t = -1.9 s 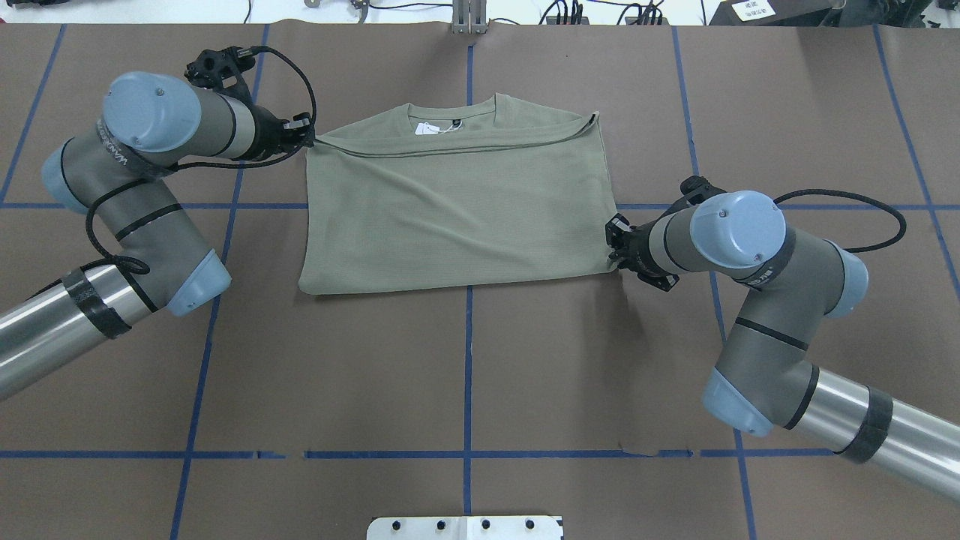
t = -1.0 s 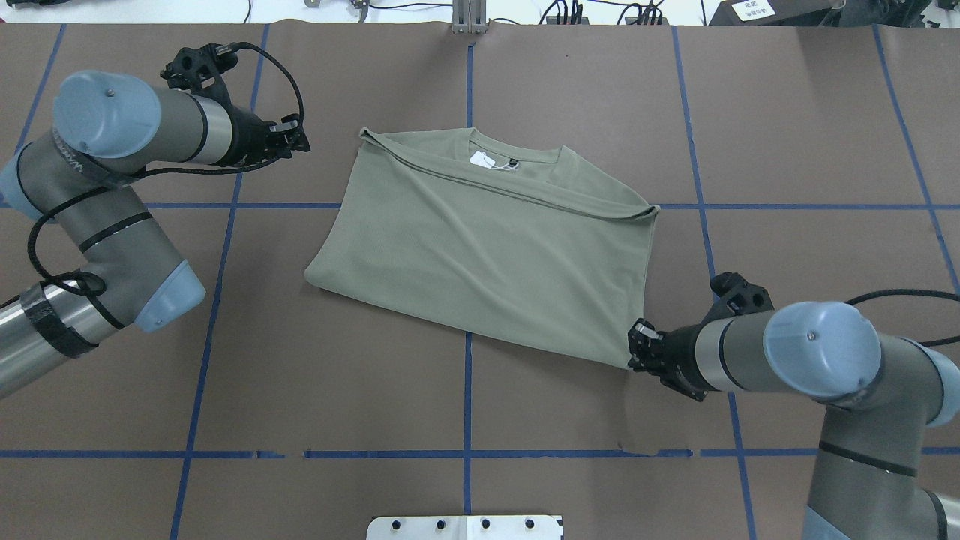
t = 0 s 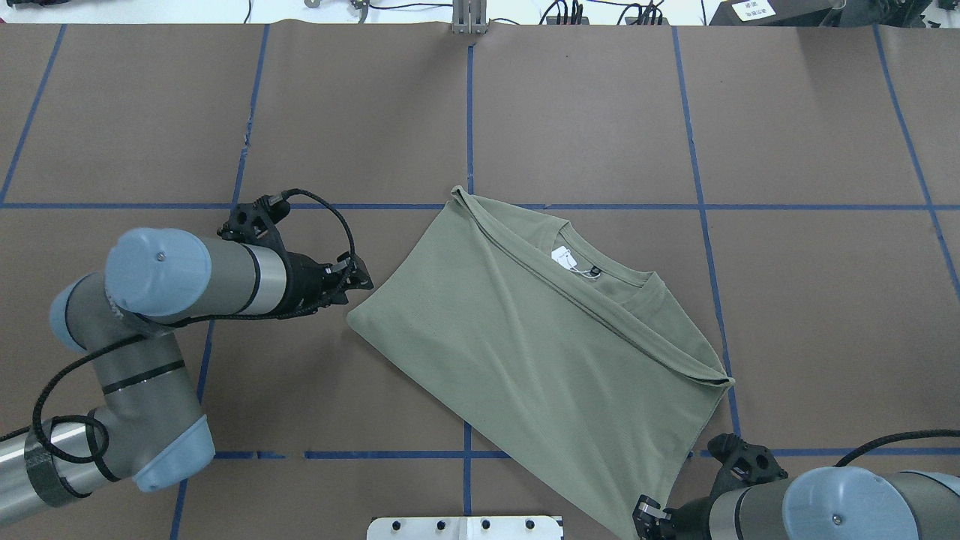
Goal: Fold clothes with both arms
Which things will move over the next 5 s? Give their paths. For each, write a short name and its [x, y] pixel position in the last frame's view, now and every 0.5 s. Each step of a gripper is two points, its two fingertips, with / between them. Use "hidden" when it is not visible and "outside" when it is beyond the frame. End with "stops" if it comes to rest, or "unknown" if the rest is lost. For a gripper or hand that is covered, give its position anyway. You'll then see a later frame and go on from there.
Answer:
olive green T-shirt: [552, 353] [553, 359] [554, 365] [552, 365] [539, 348] [514, 313] [490, 277] [478, 262] [471, 255] stops
robot's left gripper: [345, 292]/[368, 279] [349, 331]/[376, 318] [354, 334]/[375, 323] [364, 326]/[366, 326] [354, 249]/[355, 248] [365, 146]/[366, 145] [396, 116]/[397, 115] [393, 99]/[395, 98] [372, 93]/[380, 89] [328, 108]/[348, 99] [314, 127]/[335, 118]
robot's right gripper: outside outside outside outside [618, 538]/outside [617, 473]/[670, 525] [624, 386]/[668, 440] [622, 344]/[666, 393] [582, 304]/[630, 345] [557, 311]/[616, 332] [549, 350]/[608, 349]

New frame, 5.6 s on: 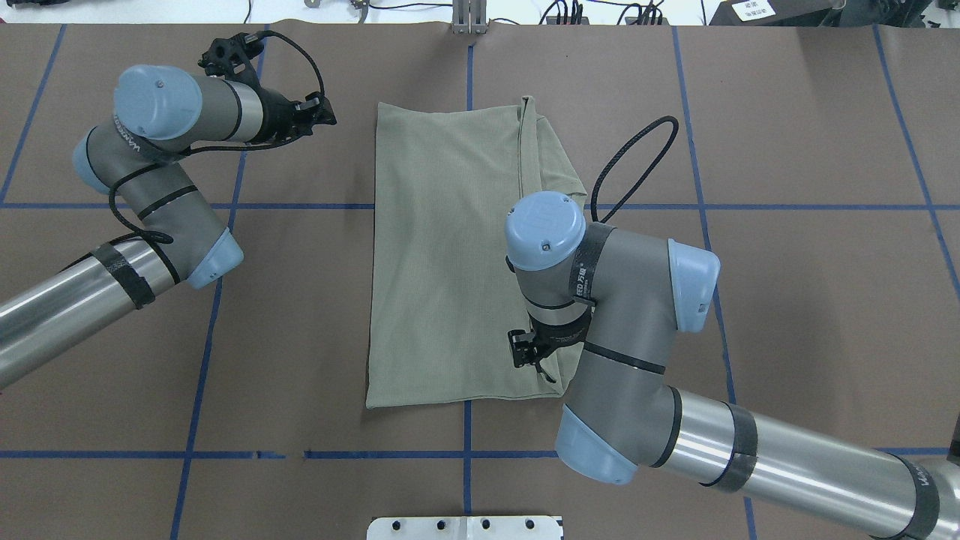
robot's left gripper: [312, 130]/[334, 120] [309, 134]/[331, 125] [306, 137]/[329, 127] [306, 138]/[328, 128] [308, 136]/[330, 126] [306, 138]/[328, 128] [290, 147]/[312, 137] [288, 148]/[310, 138] [285, 148]/[307, 138] [282, 145]/[304, 135] [277, 148]/[299, 138]
robot's right gripper: [540, 368]/[597, 350] [534, 369]/[589, 349] [534, 376]/[588, 356] [563, 377]/[617, 356] [629, 399]/[685, 373] [611, 376]/[667, 350] [556, 310]/[610, 288] [537, 285]/[588, 266] [564, 260]/[614, 241] [604, 237]/[656, 218] [572, 234]/[629, 224]

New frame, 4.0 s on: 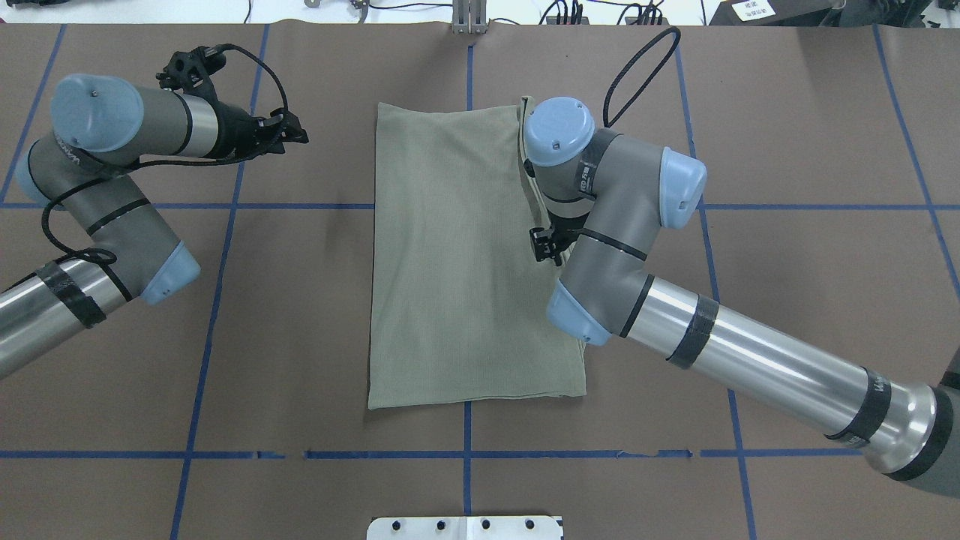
robot's left gripper: [285, 148]/[307, 138] [282, 145]/[304, 135] [277, 147]/[299, 137] [273, 156]/[295, 146] stops
robot's right gripper: [560, 263]/[610, 244] [606, 239]/[657, 219] [574, 232]/[631, 221] [548, 272]/[605, 280] [523, 317]/[573, 347] [530, 340]/[576, 376] [538, 347]/[579, 382] [542, 351]/[578, 382] [548, 356]/[575, 380] [561, 370]/[563, 372] [557, 370]/[559, 372]

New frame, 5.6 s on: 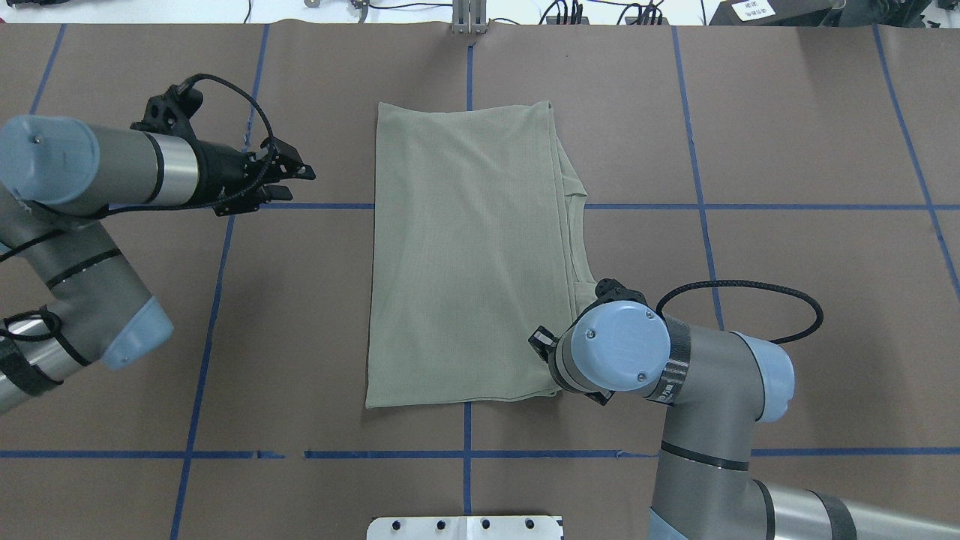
olive green T-shirt: [473, 256] [473, 257] [474, 258] [474, 258] [474, 258] [474, 259] [480, 269] [485, 279] [485, 262] [484, 241] [484, 221]
robot's left gripper: [293, 194]/[314, 175] [341, 302]/[367, 280] [363, 375]/[389, 353] [357, 404]/[385, 382] [359, 413]/[384, 395] [373, 404]/[375, 403] [381, 406]/[382, 405] [390, 397]/[391, 396] [385, 275]/[386, 274] [378, 202]/[379, 201] [386, 177]/[387, 176]
robot's right gripper: [558, 370]/[561, 372] [557, 373]/[559, 375] [555, 373]/[558, 376] [555, 373]/[558, 376] [555, 373]/[558, 375] [556, 373]/[558, 376] [560, 383]/[562, 385] [570, 373]/[573, 376] [571, 274]/[573, 278] [554, 193]/[556, 196] [551, 165]/[553, 168]

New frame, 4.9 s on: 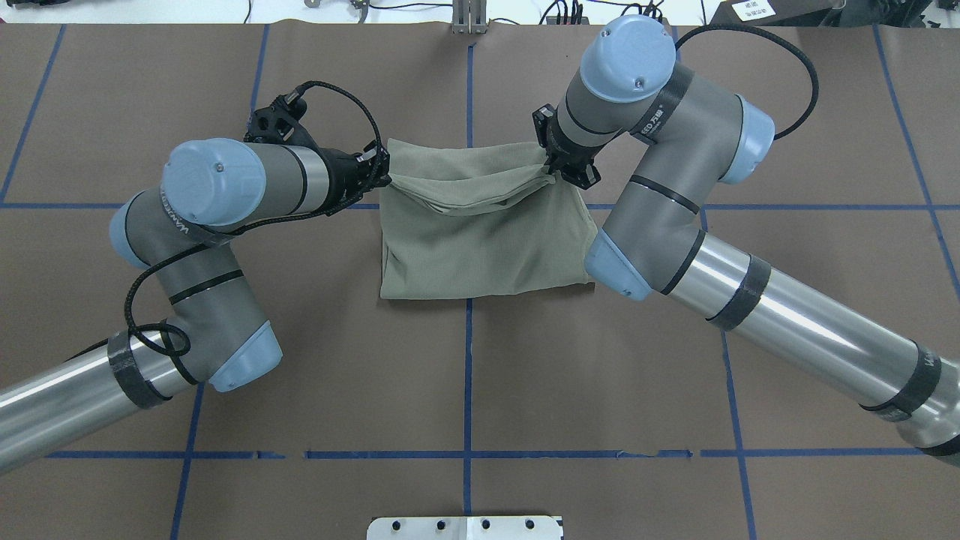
olive green T-shirt: [483, 224] [487, 207] stops
robot's left gripper: [386, 179]/[386, 178] [378, 145]/[378, 144] [339, 135]/[360, 120] [274, 139]/[298, 132] [121, 113]/[144, 114] outside outside outside outside outside outside
robot's right gripper: [550, 167]/[552, 170] [559, 144]/[562, 147] [600, 109]/[632, 126] [672, 100]/[721, 116] [827, 80]/[883, 90] [956, 128]/outside outside outside outside outside outside

